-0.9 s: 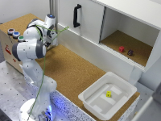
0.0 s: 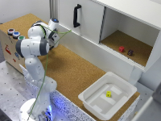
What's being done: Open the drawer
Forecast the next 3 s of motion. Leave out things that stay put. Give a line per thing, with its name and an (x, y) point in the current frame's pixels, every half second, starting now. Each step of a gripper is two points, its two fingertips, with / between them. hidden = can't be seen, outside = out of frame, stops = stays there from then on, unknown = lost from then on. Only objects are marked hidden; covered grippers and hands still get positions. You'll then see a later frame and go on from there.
wooden drawer with black handle: (39, 47) (40, 48) (40, 48) (41, 49) (43, 51) (46, 53) (48, 55)
gripper: (51, 47)/(46, 42) (50, 45)/(48, 44) (50, 46)/(48, 44) (53, 48)/(52, 46) (58, 51)/(57, 50) (64, 55)/(62, 53) (67, 57)/(62, 52)

